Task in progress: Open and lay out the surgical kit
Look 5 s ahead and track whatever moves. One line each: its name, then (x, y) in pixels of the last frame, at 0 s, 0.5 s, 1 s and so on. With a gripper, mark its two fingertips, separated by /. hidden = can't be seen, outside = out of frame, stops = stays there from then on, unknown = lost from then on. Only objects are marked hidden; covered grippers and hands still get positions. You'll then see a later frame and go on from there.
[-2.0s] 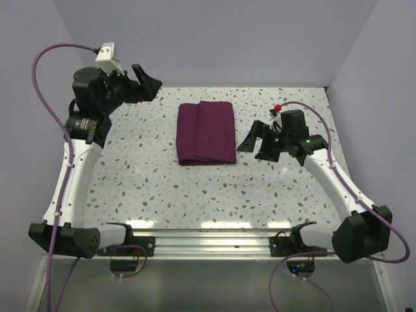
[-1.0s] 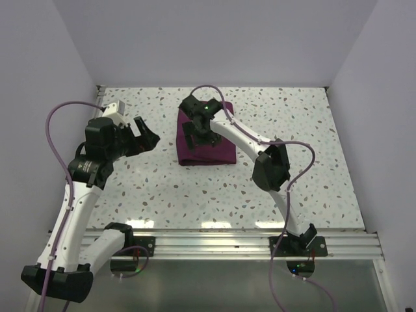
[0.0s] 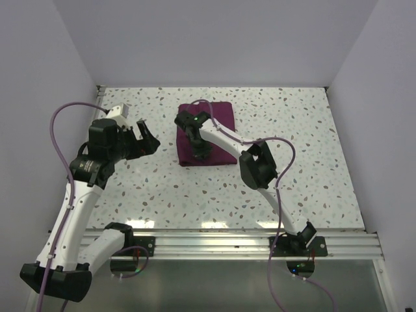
purple wrap cloth: (207, 134) (207, 133) (232, 137) (232, 137) (232, 137) (213, 138) stops
robot's left gripper: (138, 147)/(159, 142) (143, 123)/(166, 120) (196, 135)/(218, 141) (207, 156)/(220, 162) (205, 146)/(205, 146) (135, 149)/(160, 146) (131, 165)/(155, 160) (132, 171)/(156, 165) stops
robot's right gripper: (203, 159)/(204, 159) (215, 140)/(215, 140) (263, 143)/(286, 144) (274, 147)/(298, 150) (272, 133)/(295, 136) (259, 111)/(280, 116) (270, 106)/(284, 113) (267, 113)/(278, 118) (273, 113)/(274, 114) (276, 117)/(276, 117) (279, 114)/(281, 114)

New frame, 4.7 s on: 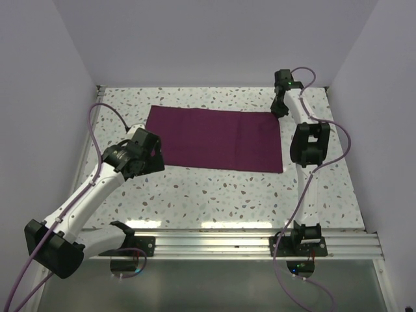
purple wrap cloth: (211, 139) (211, 139) (211, 139) (208, 152) (206, 166) (206, 170) (206, 170) (206, 170) (207, 166) (205, 156) (203, 149)
steel tray of surgical instruments: hidden hidden hidden (210, 131) (210, 131) (210, 131) (210, 131) (210, 131) (210, 130) (205, 119) (200, 111)
robot's left gripper: (133, 171)/(157, 167) (134, 169)/(159, 165) (142, 144)/(167, 141) (148, 103)/(173, 100) (148, 102)/(173, 99) (150, 146)/(174, 144) (137, 123)/(158, 119) (141, 124)/(158, 119) (159, 115)/(159, 115) (152, 103)/(152, 103) (132, 103)/(146, 93)
robot's right gripper: (278, 116)/(279, 117) (278, 118)/(278, 118) (259, 128)/(259, 128) (271, 184)/(271, 184) (269, 208)/(293, 211) (264, 171)/(290, 175) (269, 125)/(289, 133) (268, 126)/(284, 132) (273, 126)/(273, 126) (263, 107)/(263, 107) (262, 96)/(276, 108)

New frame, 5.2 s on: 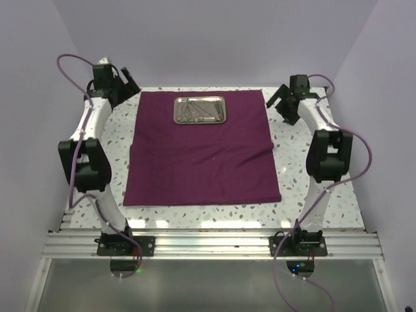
purple wrap cloth: (203, 149) (203, 149) (203, 149) (203, 149) (203, 149) (207, 153) (206, 161) stops
steel tray of surgical instruments: (200, 111) (200, 111) (200, 111) (200, 111) (200, 111) (204, 114) (209, 120) stops
robot's left gripper: (124, 101)/(140, 91) (140, 167)/(152, 162) (141, 183)/(147, 180) (144, 186)/(146, 185) (146, 183)/(146, 183) (140, 171)/(140, 171) (142, 186)/(148, 183) (146, 181)/(153, 177) (149, 203)/(156, 199) (147, 208)/(156, 202) (148, 207)/(156, 201)
robot's right gripper: (269, 108)/(283, 121) (275, 163)/(284, 169) (276, 183)/(280, 185) (273, 188)/(273, 188) (275, 184)/(275, 184) (282, 188)/(282, 188) (268, 190)/(291, 199) (262, 189)/(281, 197) (261, 219)/(275, 224) (262, 215)/(275, 220) (269, 214)/(278, 218)

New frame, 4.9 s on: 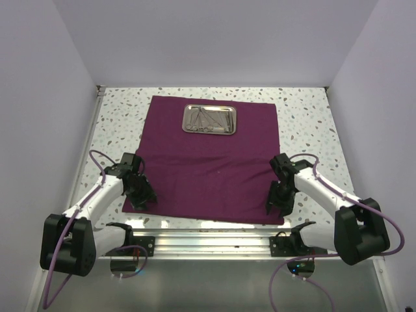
steel tray of surgical instruments: (209, 120) (209, 120) (209, 120) (209, 120) (209, 120) (210, 120) (215, 127) stops
robot's left gripper: (147, 208)/(156, 202) (148, 207)/(156, 201) (148, 207)/(156, 202) (148, 207)/(155, 202) (148, 207)/(155, 203) (149, 184)/(153, 182) (140, 200)/(155, 190) (132, 209)/(147, 201) (132, 212)/(143, 207) (139, 214)/(144, 213) (135, 205)/(157, 195)
robot's right gripper: (268, 213)/(278, 217) (272, 222)/(280, 225) (268, 216)/(279, 221) (270, 216)/(278, 219) (274, 221)/(274, 221) (277, 210)/(277, 210) (277, 225)/(277, 225) (272, 203)/(272, 203) (275, 172)/(275, 172) stops

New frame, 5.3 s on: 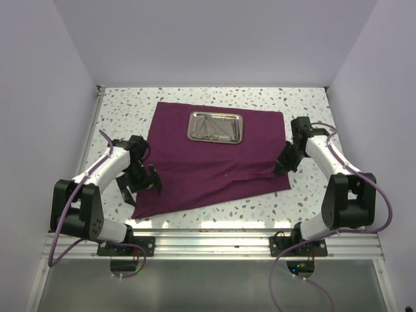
purple wrap cloth: (213, 159) (217, 158) (218, 158) (220, 158) (220, 157) (221, 147) (221, 130) (220, 116) (220, 133) (214, 156) (211, 165)
robot's left gripper: (137, 206)/(159, 196) (141, 211)/(162, 200) (152, 192)/(170, 183) (162, 199)/(177, 197) (170, 205)/(171, 205) (172, 160)/(172, 160) (164, 102)/(164, 102) (158, 81)/(158, 81) (156, 144)/(156, 144) (149, 190)/(149, 190) (151, 196)/(165, 194)
robot's right gripper: (275, 172)/(275, 172) (283, 171)/(283, 171) (280, 167)/(280, 167) (282, 163)/(282, 163) (284, 164)/(284, 164) (289, 145)/(289, 145) (293, 106)/(293, 106) (295, 87)/(295, 87) (298, 133)/(298, 133) (289, 185)/(301, 196) (296, 164)/(315, 182)

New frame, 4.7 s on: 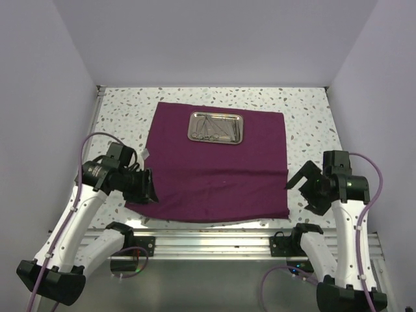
purple wrap cloth: (211, 163) (211, 166) (211, 169) (210, 171) (209, 173) (208, 174) (208, 174) (207, 174) (207, 173) (209, 161) (213, 160)
steel tray of surgical instruments: (216, 128) (216, 128) (216, 128) (216, 129) (216, 133) (215, 134) (215, 134) (215, 134) (215, 133) (212, 121) (209, 119)
robot's left gripper: (148, 202)/(158, 201) (162, 179)/(168, 178) (182, 134)/(182, 134) (175, 118)/(175, 118) (164, 107)/(164, 107) (151, 97)/(166, 90) (148, 115)/(162, 109) (149, 116)/(163, 110) (161, 114)/(161, 114) (152, 110)/(152, 110) (128, 109)/(143, 99)
robot's right gripper: (287, 187)/(305, 205) (284, 170)/(294, 183) (263, 204)/(263, 204) (253, 222)/(253, 222) (248, 235)/(249, 235) (237, 158)/(261, 164) (263, 128)/(280, 136) (276, 133)/(291, 140) (276, 131)/(276, 131) (273, 113)/(273, 113) (274, 97)/(286, 111)

